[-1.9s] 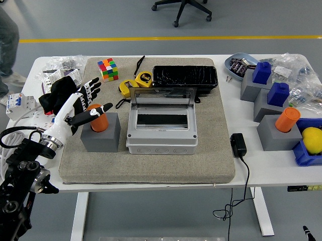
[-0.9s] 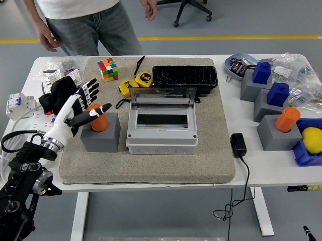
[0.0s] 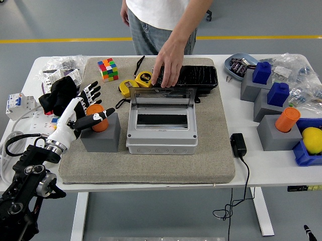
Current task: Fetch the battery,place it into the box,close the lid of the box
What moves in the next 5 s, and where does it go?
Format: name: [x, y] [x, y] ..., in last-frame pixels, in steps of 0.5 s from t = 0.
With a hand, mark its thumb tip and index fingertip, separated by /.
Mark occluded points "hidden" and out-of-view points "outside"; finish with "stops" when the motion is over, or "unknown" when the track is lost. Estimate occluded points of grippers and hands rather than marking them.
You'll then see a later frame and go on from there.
orange cylindrical battery: [98, 119] [98, 119] [99, 119] [99, 119] [99, 119] [99, 119] [98, 119] [96, 118] [93, 117] [90, 108] [97, 98]
left robot hand: [114, 110]/[97, 82] [115, 116]/[98, 85] [121, 118]/[108, 89] [122, 116]/[110, 89] [122, 116]/[112, 93] [122, 117]/[112, 102] [122, 117]/[109, 109] [119, 113]/[105, 110] [116, 108]/[102, 108] [110, 94]/[98, 97] [123, 91]/[108, 88]
human hand on the left: [128, 20]/[129, 26] [130, 17]/[131, 21] [127, 23]/[127, 30] [124, 26]/[125, 31] stops
human hand on the right: [153, 84]/[164, 87] [157, 91]/[157, 99] stops

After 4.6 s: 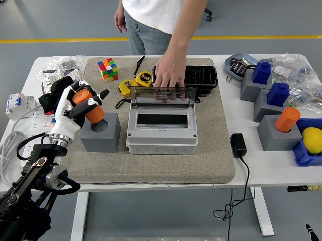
orange cylindrical battery: [89, 106] [99, 96] [112, 90] [120, 95] [112, 106] [107, 106] [116, 104] [125, 111] [137, 112] [147, 112] [151, 112]
left robot hand: [108, 91]/[97, 94] [127, 91]/[111, 86] [145, 94]/[127, 84] [151, 105]/[136, 94] [142, 113]/[128, 104] [138, 112]/[124, 104] [145, 112]/[132, 102] [155, 119]/[142, 109] [168, 119]/[155, 110] [179, 119]/[166, 110] [182, 119]/[169, 111]
right robot hand: [307, 225]/[310, 240] [308, 223]/[311, 240] [310, 221]/[312, 240] [314, 219]/[314, 240] [317, 218]/[316, 238] [320, 216]/[318, 236] [321, 213]/[319, 233] [321, 211]/[320, 230] [321, 210]/[321, 229] [321, 207]/[321, 225] [321, 206]/[321, 224]

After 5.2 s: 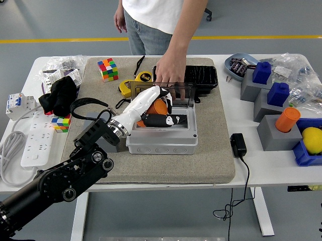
orange cylindrical battery: [152, 112] [153, 113] [155, 112] [158, 113] [159, 114] [160, 118] [156, 121] [156, 121] [156, 121] [156, 121] [161, 122]
left robot hand: [184, 119]/[171, 111] [187, 119]/[172, 111] [189, 117]/[174, 110] [192, 119]/[176, 113] [193, 120]/[178, 113] [193, 125]/[182, 114] [193, 128]/[188, 114] [199, 130]/[195, 114] [202, 107]/[200, 91] [174, 54]/[186, 46] [146, 27]/[171, 26]
human hand on the left: [124, 27]/[126, 32] [124, 27]/[126, 32] [124, 27]/[126, 32] [124, 27]/[126, 32] [124, 27]/[126, 32] [124, 27]/[126, 32] [124, 27]/[125, 32] [124, 27]/[126, 32] [124, 26]/[126, 31] [124, 21]/[126, 27] [126, 17]/[127, 22]
human hand on the right: [156, 91]/[156, 99] [156, 91]/[156, 99] [156, 91]/[156, 99] [156, 91]/[156, 99] [156, 91]/[156, 99] [156, 91]/[156, 99] [156, 91]/[156, 99] [156, 91]/[158, 99] [159, 89]/[163, 99] [158, 100]/[162, 108] [167, 113]/[170, 123]

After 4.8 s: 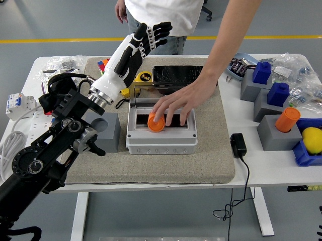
orange cylindrical battery: [156, 122] [169, 123] [175, 124] stops
grey box with transparent hinged lid: [162, 119] [162, 119] [162, 119] [162, 119] [162, 119] [162, 119] [162, 121] [162, 123] [162, 123] [162, 124] [164, 127]
left robot hand: [144, 25]/[170, 24] [150, 31]/[172, 29] [160, 43]/[172, 40] [162, 62]/[159, 54] [160, 79]/[149, 70] [161, 92]/[148, 84] [164, 96]/[152, 89] [165, 99]/[152, 90] [161, 99]/[145, 90] [158, 101]/[141, 91] [166, 105]/[153, 98]
human hand on the left: [125, 17]/[127, 22] [126, 17]/[128, 23] [125, 21]/[127, 27] [124, 24]/[126, 29] stops
human hand on the right: [153, 111]/[155, 122] [189, 114]/[192, 125] [171, 97]/[180, 106] [152, 88]/[155, 97] [153, 91]/[151, 100] [153, 91]/[152, 100] [152, 90]/[152, 100] [152, 89]/[152, 100] [152, 90]/[152, 100] [151, 92]/[154, 100] [150, 99]/[160, 100]

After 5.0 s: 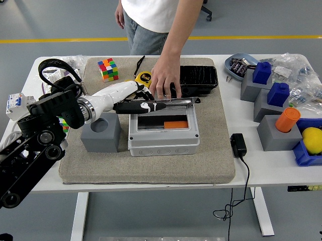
left robot hand: [166, 105]/[153, 98] [170, 124]/[160, 118] [165, 99]/[157, 91] [76, 59]/[82, 53] [11, 32]/[23, 27] [32, 53]/[30, 47] [40, 56]/[37, 50] [48, 59]/[46, 53] [57, 62]/[55, 57] [61, 62]/[58, 57] [61, 63]/[59, 58]
right robot hand: [321, 209]/[321, 229] [321, 210]/[321, 230] [321, 209]/[321, 226] [319, 209]/[317, 228] [315, 211]/[314, 230] [312, 215]/[310, 234] [312, 215]/[311, 234] [312, 215]/[311, 234] [312, 213]/[312, 232] [315, 210]/[316, 229] [315, 208]/[317, 226]

